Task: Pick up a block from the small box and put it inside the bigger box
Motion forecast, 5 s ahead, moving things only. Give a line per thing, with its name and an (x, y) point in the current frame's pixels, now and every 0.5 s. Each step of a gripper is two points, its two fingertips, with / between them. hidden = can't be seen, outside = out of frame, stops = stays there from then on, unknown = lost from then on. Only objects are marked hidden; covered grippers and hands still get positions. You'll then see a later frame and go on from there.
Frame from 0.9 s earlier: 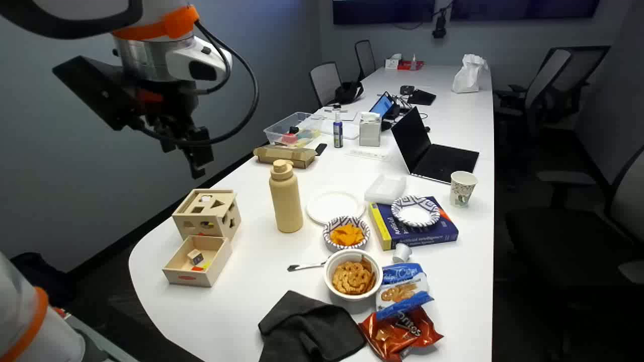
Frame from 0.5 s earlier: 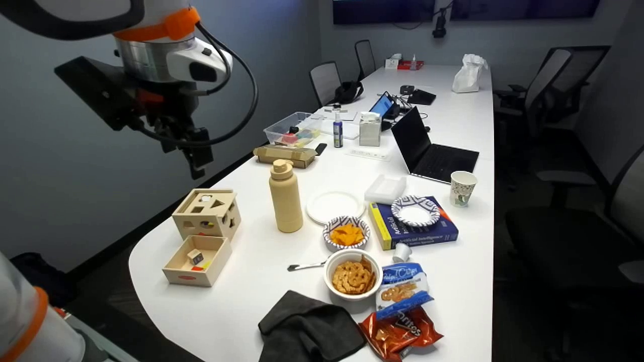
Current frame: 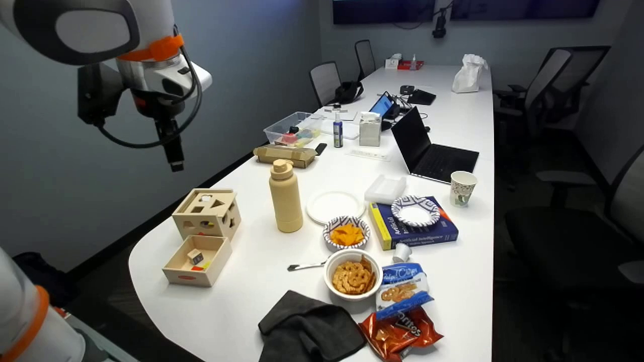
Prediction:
wooden cube block with blue face: (195, 256) (195, 256) (195, 256) (195, 256) (195, 256) (195, 256) (195, 256) (195, 257) (197, 258) (198, 255) (201, 245)
gripper: (180, 171)/(172, 146) (179, 194)/(186, 170) (178, 230)/(197, 207) (173, 239)/(198, 219) (171, 250)/(198, 232) (174, 255)/(199, 239) (179, 258)/(199, 246) (183, 259)/(200, 248) stops

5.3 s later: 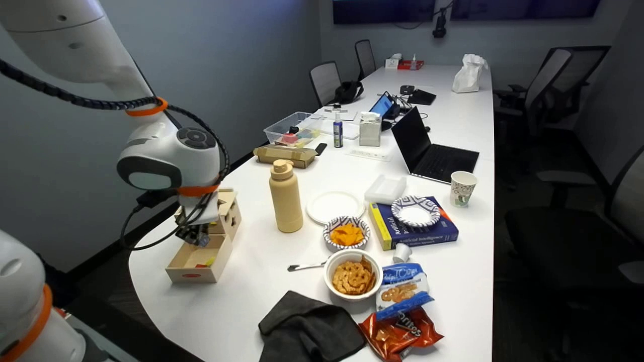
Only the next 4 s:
wooden cube block with blue face: (202, 239) (211, 213) (192, 187) (194, 193) (196, 199) (198, 205) stops
gripper: (195, 244)/(203, 235) (208, 216)/(211, 208) (191, 190)/(192, 183) (190, 192)/(194, 185) (193, 202)/(196, 196) (195, 207)/(198, 201) (195, 208)/(199, 202) (196, 210)/(200, 204) (194, 210)/(202, 199)

